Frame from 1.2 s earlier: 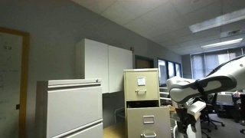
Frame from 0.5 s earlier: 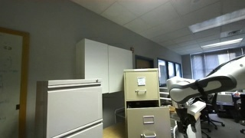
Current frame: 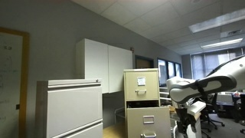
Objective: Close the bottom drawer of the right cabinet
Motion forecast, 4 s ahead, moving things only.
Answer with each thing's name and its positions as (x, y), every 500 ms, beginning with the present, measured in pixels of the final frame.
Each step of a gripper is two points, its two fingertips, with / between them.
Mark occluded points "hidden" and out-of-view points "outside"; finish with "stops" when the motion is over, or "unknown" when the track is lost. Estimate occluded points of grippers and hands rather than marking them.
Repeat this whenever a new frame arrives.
beige metal drawer with empty label holder: (148, 124) (148, 124) (148, 124) (148, 124) (148, 123) (146, 121) (145, 119) (144, 117) (143, 115)
gripper: (195, 132)/outside (187, 130)/(179, 136) (163, 126)/(158, 130) (146, 121)/(146, 121) (138, 110)/(138, 110) (138, 112)/(138, 112) (137, 109)/(137, 109) (139, 102)/(139, 102) (140, 101)/(139, 101)

